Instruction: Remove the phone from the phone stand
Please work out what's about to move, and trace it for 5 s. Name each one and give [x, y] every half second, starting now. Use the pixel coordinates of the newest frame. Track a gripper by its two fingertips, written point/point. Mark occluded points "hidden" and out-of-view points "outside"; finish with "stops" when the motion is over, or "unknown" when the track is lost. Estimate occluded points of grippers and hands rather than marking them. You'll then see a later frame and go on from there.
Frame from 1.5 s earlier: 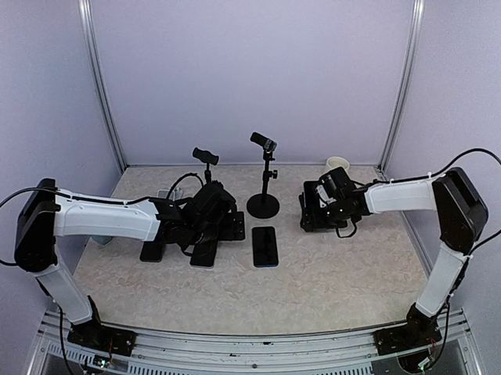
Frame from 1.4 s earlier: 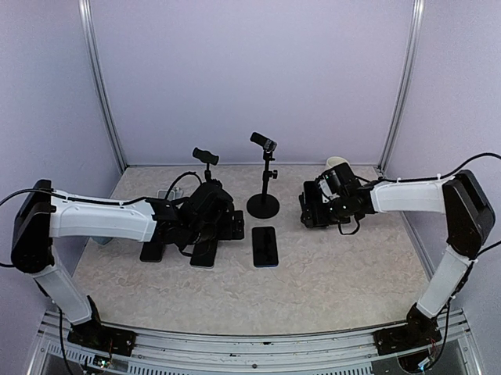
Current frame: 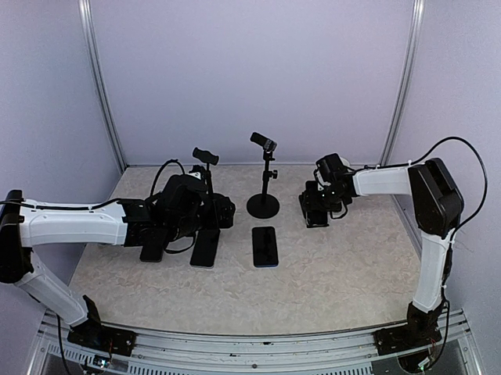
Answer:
black phone with teal edge: [315, 203] [322, 199] [329, 195] [333, 225] [329, 250] [324, 251] [319, 249] [315, 248] stops
robot's left gripper: [201, 210]/[234, 207] [200, 210]/[232, 206] [198, 209]/[230, 205] [197, 210]/[230, 205] [197, 210]/[229, 205] [195, 213]/[228, 208] [193, 214]/[225, 209] [191, 214]/[222, 210] stops
robot's right gripper: [305, 206]/[324, 207] [305, 198]/[324, 198] [312, 181]/[332, 182] [319, 234]/[340, 233] [314, 253]/[335, 252] [310, 254]/[331, 254] [304, 248]/[329, 248] [305, 243]/[326, 244] [308, 233]/[326, 234] [307, 223]/[321, 225] [304, 226]/[330, 228]

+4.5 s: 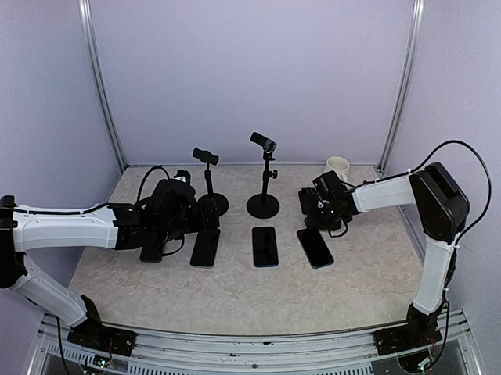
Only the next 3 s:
robot's left gripper: [187, 214]/[219, 209] [187, 214]/[219, 209] [188, 213]/[219, 208] [187, 213]/[219, 208] [187, 212]/[218, 207] [180, 206]/[210, 201] [145, 192]/[170, 183]
robot's right gripper: [307, 223]/[321, 225] [304, 226]/[330, 228] [301, 247]/[329, 243] [305, 242]/[328, 241] [306, 236]/[331, 236] [306, 203]/[336, 203] [332, 189]/[358, 188]

